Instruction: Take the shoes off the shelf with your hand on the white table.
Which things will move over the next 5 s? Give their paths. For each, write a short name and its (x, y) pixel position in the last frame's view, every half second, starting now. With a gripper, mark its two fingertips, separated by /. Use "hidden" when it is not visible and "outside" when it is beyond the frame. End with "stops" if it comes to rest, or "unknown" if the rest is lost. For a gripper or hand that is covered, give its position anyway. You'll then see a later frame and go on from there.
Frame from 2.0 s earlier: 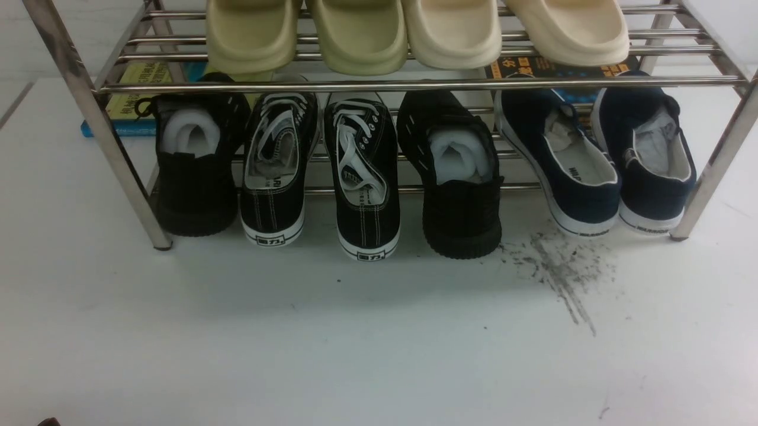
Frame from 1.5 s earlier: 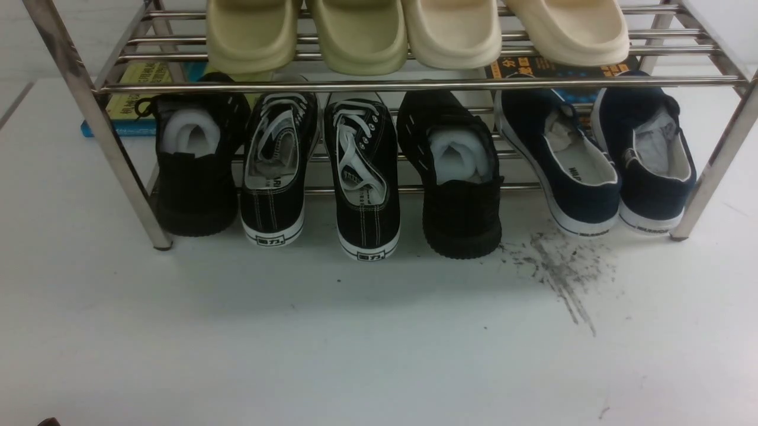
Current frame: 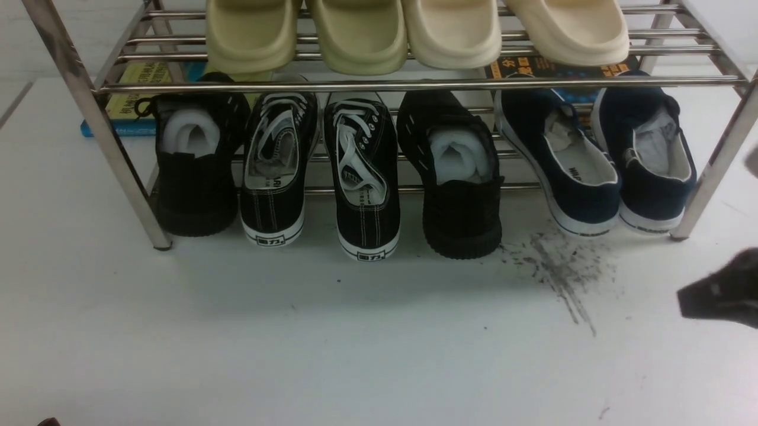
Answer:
navy slip-on shoe: (559, 160) (559, 160) (559, 160) (559, 160) (579, 170) (656, 203) (631, 279) (579, 364) (522, 377) (487, 366) (452, 355)
robot's right gripper: (677, 291)/(678, 292) (567, 205)/(581, 203) (540, 163)/(581, 153) (527, 184)/(554, 172) (554, 187)/(557, 186) (638, 190)/(641, 190) outside outside outside (428, 384)/(431, 384) outside

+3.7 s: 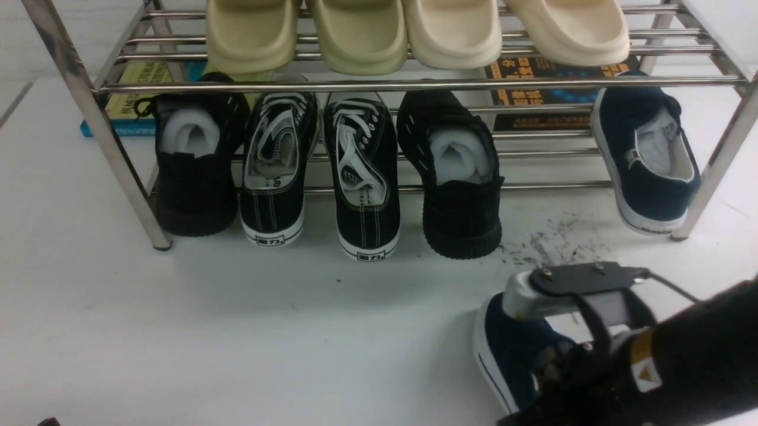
navy slip-on shoe: (542, 383) (508, 372) (473, 362) (451, 353) stops
robot's right gripper: outside outside (422, 379)/(426, 378) outside/(392, 425) outside/(428, 424) (448, 370)/(469, 344) (589, 228)/(591, 227) (678, 178)/(681, 179) (612, 162)/(652, 165) (604, 153)/(648, 152) (614, 158)/(621, 158)

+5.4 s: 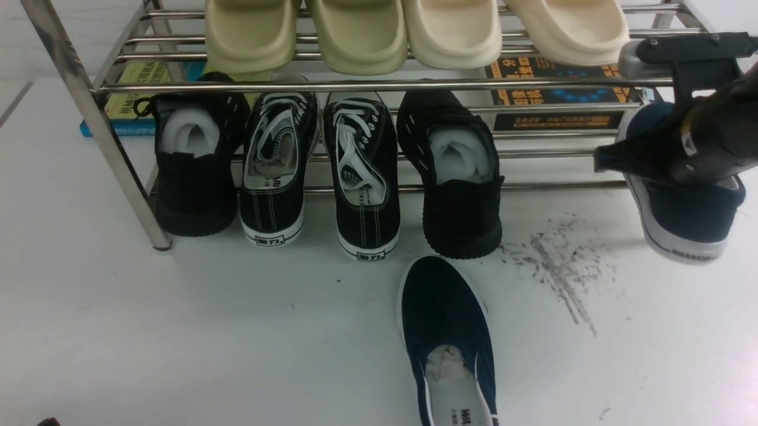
navy slip-on shoe: (682, 180) (694, 284) (525, 327) (356, 370) (352, 353) (347, 348) stops
robot's right gripper: (638, 170)/(644, 171) (663, 261)/(670, 260) outside (281, 403)/(288, 401) (322, 348)/(328, 348) (299, 382)/(308, 382) (259, 381)/(303, 381) (301, 215)/(346, 196) outside outside outside

